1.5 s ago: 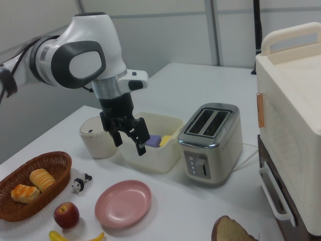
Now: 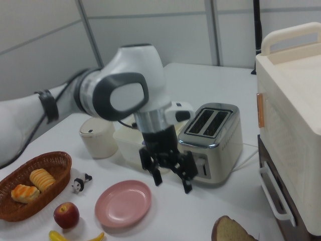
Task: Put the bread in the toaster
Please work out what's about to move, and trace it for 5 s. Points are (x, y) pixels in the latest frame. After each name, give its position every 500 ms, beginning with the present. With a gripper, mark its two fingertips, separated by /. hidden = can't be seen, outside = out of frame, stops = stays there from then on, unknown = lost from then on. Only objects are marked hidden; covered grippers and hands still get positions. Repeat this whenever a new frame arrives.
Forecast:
slice of bread: (234, 238) (234, 238) (237, 235) (243, 229) (249, 222) (239, 182) (225, 131) (215, 115) (204, 100) (194, 101) (193, 108)
gripper: (187, 190)/(160, 183) (221, 228)/(189, 223) outside/(204, 239) outside (234, 230)/(232, 230) (226, 184)/(225, 184) (204, 131)/(203, 131) (187, 86)/(186, 86) (185, 101)/(183, 100) (176, 104)/(175, 103) (175, 114)/(174, 113)

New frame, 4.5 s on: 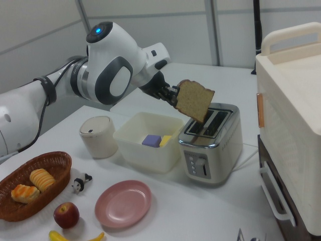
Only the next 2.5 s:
slice of bread: (194, 100) (194, 108) (195, 114) (201, 119) stops
gripper: (176, 104)/(175, 103) (175, 113)/(174, 113) (179, 118)/(172, 117) (186, 118)/(173, 116) (169, 133)/(153, 130) (149, 146)/(126, 141)

